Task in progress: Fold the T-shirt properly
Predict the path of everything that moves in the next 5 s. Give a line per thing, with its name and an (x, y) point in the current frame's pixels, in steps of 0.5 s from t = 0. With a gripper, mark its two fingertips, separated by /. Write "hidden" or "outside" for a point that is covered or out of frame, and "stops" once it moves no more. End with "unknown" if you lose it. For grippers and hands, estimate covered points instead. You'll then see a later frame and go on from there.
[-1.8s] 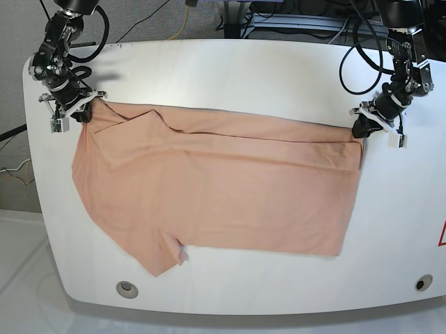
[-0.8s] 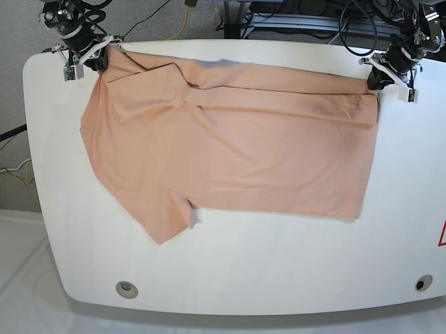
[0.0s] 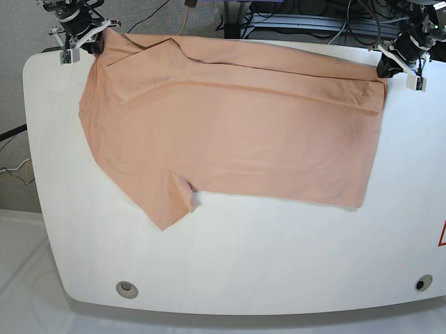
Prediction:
robot's left gripper: (383, 78)/(383, 78) (385, 75)/(384, 75) (385, 77)/(375, 76) (395, 76)/(378, 73) (398, 79)/(382, 77) (400, 79)/(385, 78) (412, 93)/(396, 92) (394, 129)/(378, 126) (397, 141)/(380, 138) (395, 165)/(379, 163) (402, 182)/(387, 182)
robot's right gripper: (98, 52)/(96, 52) (100, 46)/(98, 46) (101, 45)/(97, 45) (107, 43)/(90, 44) (103, 53)/(84, 54) (97, 60)/(75, 62) (75, 107)/(53, 108) (81, 142)/(59, 144) (99, 169)/(78, 171) (121, 196)/(101, 199) (131, 194)/(112, 197)

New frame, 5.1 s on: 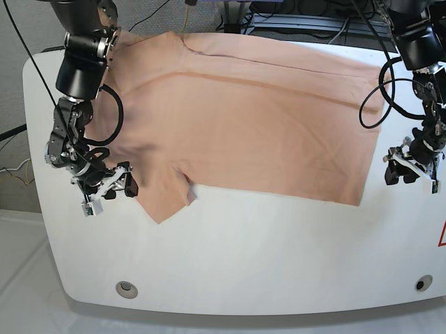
robot's left gripper: (404, 183)/(389, 184) (408, 186)/(392, 189) (405, 193)/(383, 196) (405, 188)/(388, 190) (410, 184)/(390, 187) (402, 183)/(379, 188) (391, 177)/(370, 181) (394, 178)/(373, 182) (387, 180)/(365, 183) (386, 181)/(364, 185) (378, 178)/(363, 180)
robot's right gripper: (133, 194)/(115, 196) (146, 198)/(128, 200) (152, 189)/(134, 191) (154, 190)/(136, 192) (152, 194)/(134, 196) (154, 194)/(136, 196) (154, 193)/(136, 194) (155, 196)/(139, 196) stops

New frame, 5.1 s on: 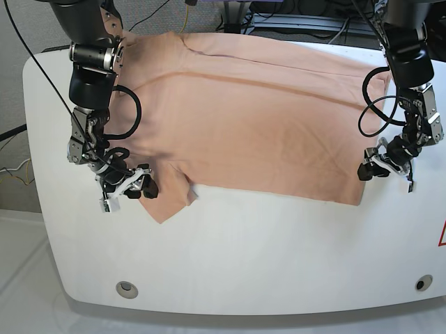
peach T-shirt: (222, 117) (222, 117) (222, 117) (222, 117) (229, 117) (232, 117) (233, 118) (233, 118) (236, 120) (238, 121) (240, 119)
robot's left gripper: (378, 177)/(363, 180) (382, 178)/(360, 181) (376, 181)/(353, 183) (361, 179)/(351, 180) (366, 179)/(342, 181) (372, 179)/(348, 182) (368, 178)/(353, 179) (371, 179)/(345, 181) (374, 183)/(347, 185) (376, 181)/(354, 184) (378, 179)/(355, 180)

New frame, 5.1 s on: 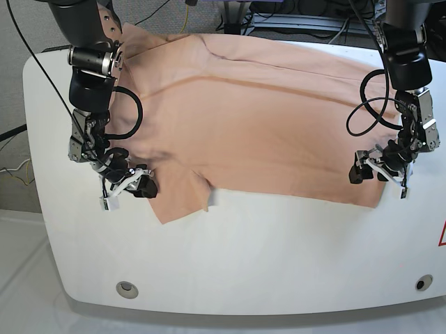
peach T-shirt: (240, 119) (252, 118) stops
robot's left gripper: (380, 179)/(356, 180) (399, 179)/(372, 184) (412, 180)/(386, 188) (404, 176)/(379, 183) (400, 175)/(382, 180) (403, 178)/(376, 184) (397, 177)/(379, 182) (384, 177)/(383, 177) (385, 177)/(384, 178) (385, 178)/(385, 178) (392, 169)/(392, 169)
robot's right gripper: (154, 192)/(146, 191) (158, 191)/(157, 191) (164, 191)/(156, 191) (159, 190)/(158, 190) (162, 190)/(157, 190) (164, 191)/(156, 190) (164, 189)/(158, 188) (162, 188)/(162, 188) (163, 189)/(162, 189) (166, 190)/(166, 190) (160, 193)/(159, 193)

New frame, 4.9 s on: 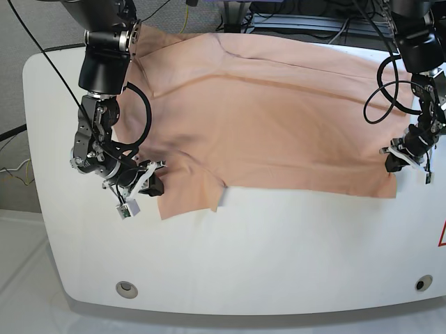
peach T-shirt: (252, 115) (256, 111) (259, 110) (266, 105) stops
robot's left gripper: (391, 173)/(390, 173) (401, 169)/(401, 169) (406, 171)/(405, 171) (418, 156)/(418, 156) (418, 141)/(417, 141) (421, 145)/(415, 145) (419, 141)/(418, 141) (400, 138)/(399, 138) (397, 137)/(396, 137) (402, 154)/(401, 154) (432, 157)/(410, 157)
robot's right gripper: (162, 191)/(162, 191) (159, 198)/(158, 198) (144, 200)/(144, 200) (145, 173)/(144, 173) (144, 150)/(143, 151) (146, 148)/(145, 148) (143, 121)/(142, 122) (156, 132)/(138, 141) (161, 135)/(142, 144) (159, 140)/(140, 149) (159, 140)/(140, 149)

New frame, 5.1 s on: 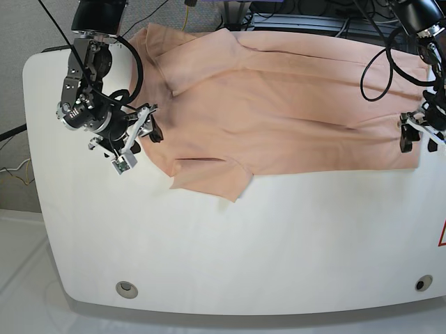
robot's left gripper: (430, 153)/(406, 153) (429, 141)/(411, 142) (436, 151)/(418, 152) (422, 151)/(405, 154) (421, 156)/(405, 160) (419, 158)/(403, 161) (403, 163)/(387, 166) (389, 163)/(388, 163) (392, 162)/(391, 163) stops
robot's right gripper: (159, 140)/(140, 149) (159, 142)/(140, 151) (159, 142)/(140, 151) (159, 142)/(140, 151) (158, 142)/(139, 151) (158, 142)/(139, 151) (158, 141)/(139, 150) (158, 141)/(139, 150) (156, 142)/(137, 151) (156, 151)/(124, 159) (164, 154)/(134, 157)

